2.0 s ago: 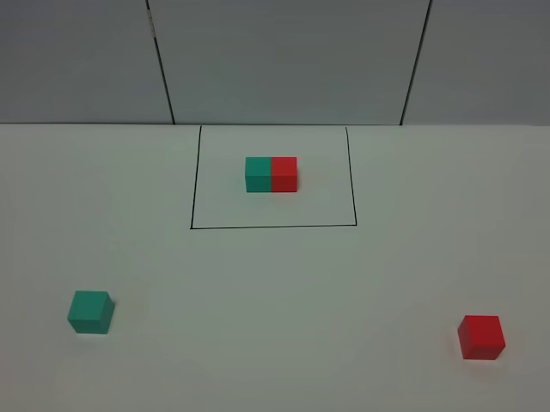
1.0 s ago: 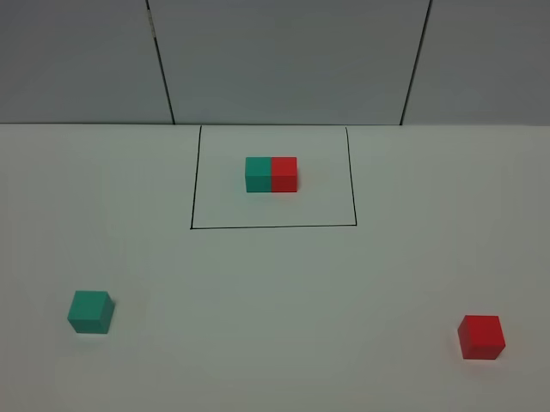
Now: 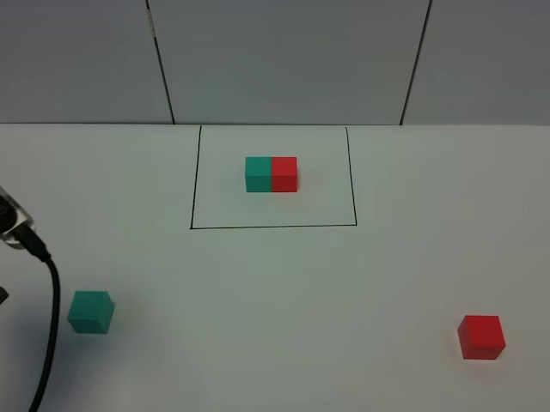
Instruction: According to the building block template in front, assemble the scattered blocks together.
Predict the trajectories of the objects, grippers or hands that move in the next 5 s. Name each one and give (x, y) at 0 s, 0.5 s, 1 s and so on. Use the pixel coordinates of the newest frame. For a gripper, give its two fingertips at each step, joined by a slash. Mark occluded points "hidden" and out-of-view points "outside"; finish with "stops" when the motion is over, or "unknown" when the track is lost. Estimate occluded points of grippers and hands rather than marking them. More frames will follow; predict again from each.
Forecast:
left gripper: outside (37, 331)/(30, 260) (52, 336)/(64, 275) (64, 337)/(76, 278) (77, 339)/(88, 281) (90, 341)/(100, 284) (88, 342)/(98, 287) (87, 342)/(95, 291) (89, 335)/(96, 298) (89, 330)/(97, 302) (90, 330)/(99, 302)

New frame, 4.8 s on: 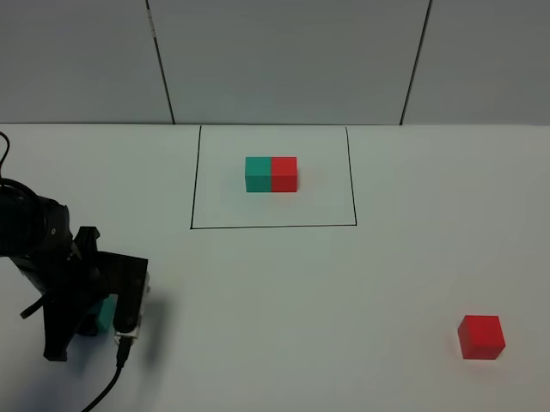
green cube: (93, 312) (94, 311) (120, 301) (170, 285) (221, 286) (231, 292) (240, 292) (243, 292) stops
left gripper: (89, 330)/(99, 302) (92, 330)/(99, 301) (119, 320)/(125, 291) (169, 303)/(174, 275) (219, 304)/(223, 276) (228, 309)/(233, 281) (238, 309)/(242, 281) (242, 309)/(246, 281) (242, 311)/(246, 278) (241, 318)/(245, 271) (240, 317)/(248, 269)

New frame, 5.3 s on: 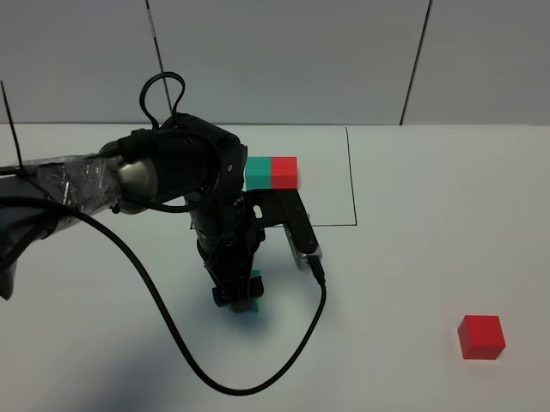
left gripper: (241, 307)/(252, 273) (225, 290)/(241, 267) (207, 272)/(222, 246) (204, 258)/(217, 228) (169, 271)/(184, 240) (120, 329)/(136, 294) (82, 362)/(103, 327) outside outside outside outside

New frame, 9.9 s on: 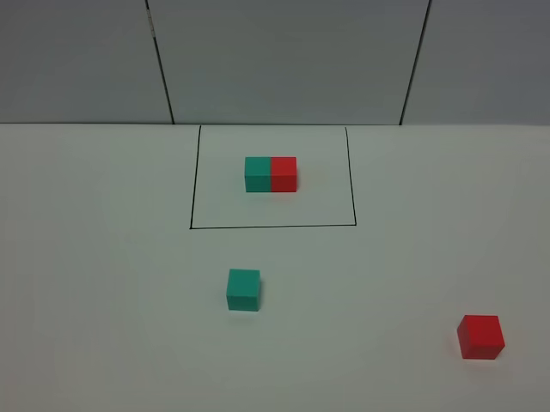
right gripper: outside outside outside (512, 342)/(508, 282) (510, 354)/(501, 294) (490, 370)/(484, 309) (480, 369)/(474, 310) (482, 369)/(475, 310) (483, 369)/(476, 311) (484, 366)/(477, 319) (483, 358)/(477, 323)

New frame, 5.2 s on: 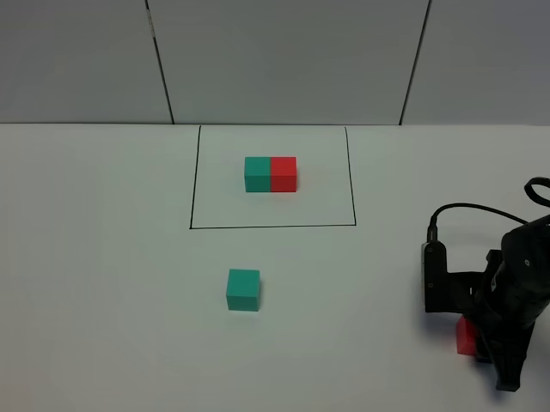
red cube: (479, 334) (478, 332) (445, 295) (391, 290) (347, 291) (313, 292) (302, 291) (291, 291) (284, 291) (279, 290) (279, 290)
right gripper: (483, 354)/(477, 324) (482, 353)/(476, 321) (450, 315)/(445, 285) (395, 309)/(391, 279) (350, 309)/(347, 280) (315, 310)/(313, 281) (303, 309)/(303, 280) (292, 309)/(293, 280) (286, 309)/(286, 279) (282, 308)/(281, 279) (282, 308)/(281, 279)

